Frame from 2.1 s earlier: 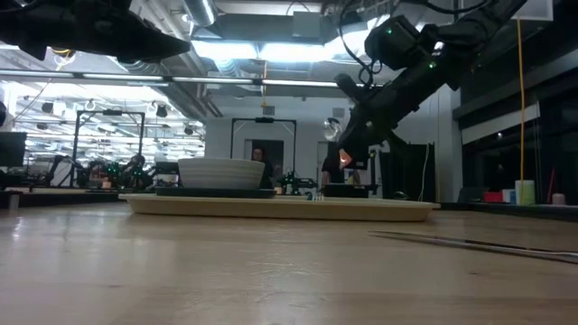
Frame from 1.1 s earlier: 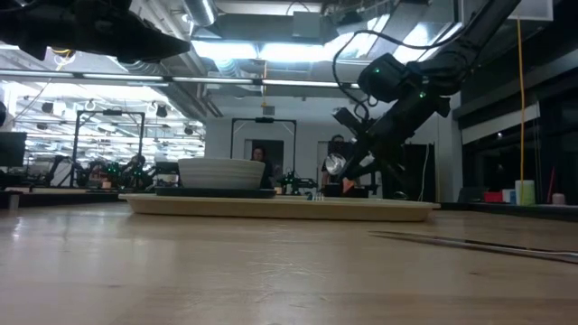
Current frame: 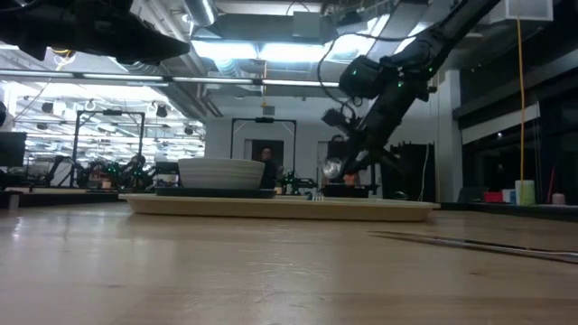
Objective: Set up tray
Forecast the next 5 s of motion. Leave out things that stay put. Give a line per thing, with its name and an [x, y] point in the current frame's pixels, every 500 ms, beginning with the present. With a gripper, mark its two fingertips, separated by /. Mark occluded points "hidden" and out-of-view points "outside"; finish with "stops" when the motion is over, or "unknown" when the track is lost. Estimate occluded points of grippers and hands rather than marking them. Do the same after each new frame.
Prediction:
spoon with orange handle: [337, 175] [335, 188] [336, 190] [337, 190] [334, 193] [330, 197] stops
robot's right gripper: [338, 178]/[339, 178] [332, 194]/[333, 195] [334, 196]/[335, 196] [335, 196]/[336, 197] [333, 199]/[334, 199] [325, 205]/[326, 206] [325, 205]/[327, 206] [323, 203]/[330, 207] [323, 202]/[329, 207] [324, 191]/[330, 196] [346, 160]/[353, 165]

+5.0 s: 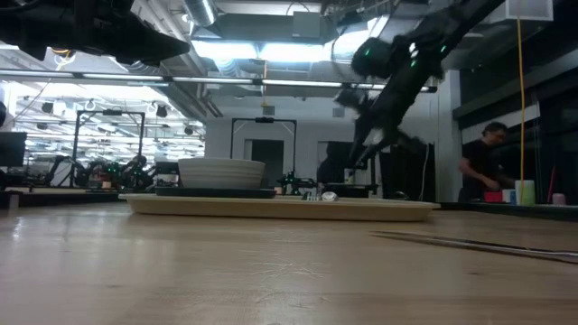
knife with orange and white handle: [564, 254] [564, 254] [564, 254] [564, 254] [564, 254] [564, 254] [564, 254] [564, 254] [564, 254] [561, 253] [552, 252]
robot's left gripper: [188, 48]/[188, 48] [188, 46]/[188, 46] [184, 40]/[184, 40] [190, 59]/[190, 59] [183, 63]/[183, 63] [176, 81]/[176, 81] [184, 68]/[184, 67] [186, 64]/[186, 64] stops
robot's right gripper: [346, 160]/[353, 165] [374, 106]/[380, 109] [383, 89]/[387, 95] [404, 69]/[404, 70] [458, 142]/[458, 142] outside outside outside outside outside outside

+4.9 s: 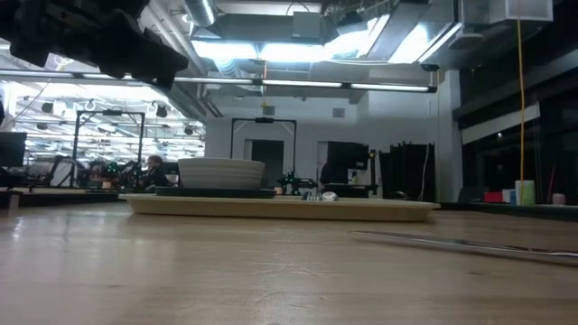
knife with orange and white handle: [555, 252] [542, 252] [521, 250] [517, 249] [517, 249] [517, 249] [517, 249] [514, 249] [502, 247] stops
robot's left gripper: [185, 63]/[184, 63] [186, 64]/[184, 62] [181, 90]/[177, 81] [176, 156]/[172, 138] [169, 161]/[167, 138] [201, 160]/[204, 122] [248, 189]/[264, 147] [286, 217]/[310, 168] [302, 211]/[324, 164] [287, 228]/[311, 188] [278, 241]/[307, 207]

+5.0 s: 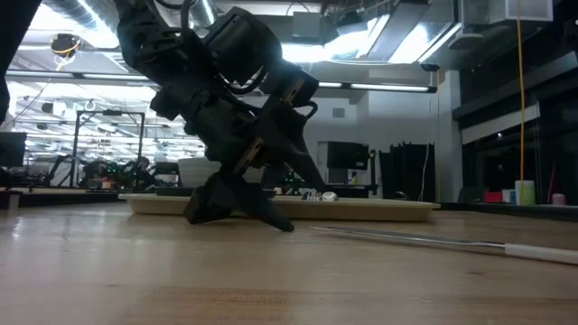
knife with orange and white handle: [502, 247] [471, 245] [471, 245] [479, 245] [461, 245] [453, 246] stops
robot's left gripper: [278, 241]/[307, 207] [281, 238]/[312, 205] [286, 233]/[318, 199] [293, 226]/[323, 189] [327, 187]/[344, 151] [308, 182]/[316, 145] [281, 221]/[274, 209] [282, 208]/[267, 214] [278, 207]/[263, 216] [279, 229]/[263, 239] [268, 238]/[254, 246]

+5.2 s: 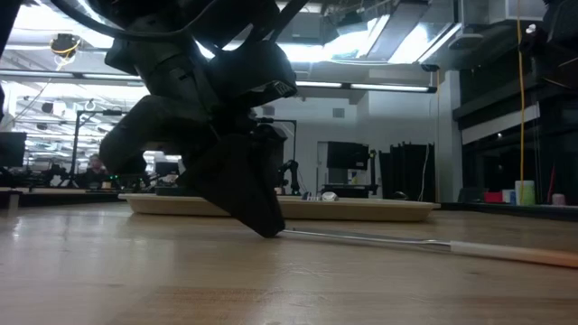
knife with orange and white handle: [452, 246] [454, 247] [453, 247] [451, 247] [445, 240] [429, 220] stops
robot's left gripper: [264, 240]/[257, 244] [269, 237]/[268, 238] [268, 237]/[267, 237] [268, 237]/[267, 238] [268, 221]/[267, 222] [270, 191]/[269, 192] stops
robot's right gripper: outside outside outside outside [530, 114]/[536, 117] [484, 81]/[488, 84] [423, 65]/[425, 68] [421, 91]/[428, 100] [434, 152]/[435, 151] [426, 206]/[426, 197] [416, 220]/[417, 207]

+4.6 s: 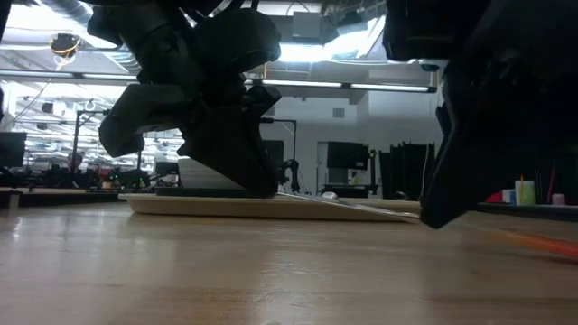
knife with orange and white handle: [427, 220] [427, 220] [429, 220] [429, 217] [430, 221] [422, 210] [403, 181] [374, 127] [337, 76] [346, 78] [363, 98]
robot's left gripper: [269, 187]/[268, 188] [269, 187]/[268, 188] [266, 189]/[265, 190] [267, 174]/[265, 175] [271, 170]/[259, 175] [249, 102]/[239, 101] [202, 74]/[202, 74] [162, 61]/[161, 61] [161, 59]/[161, 59] [160, 64]/[159, 64] [154, 61]/[154, 61]
robot's right gripper: [423, 210]/[424, 200] [420, 223]/[420, 212] [425, 226]/[425, 221] [431, 225]/[430, 224] [433, 231]/[432, 230] [421, 222]/[423, 221] [417, 191]/[420, 190] [360, 129]/[364, 130] [324, 79]/[328, 81] [337, 78]/[341, 80] [345, 90]/[349, 92]

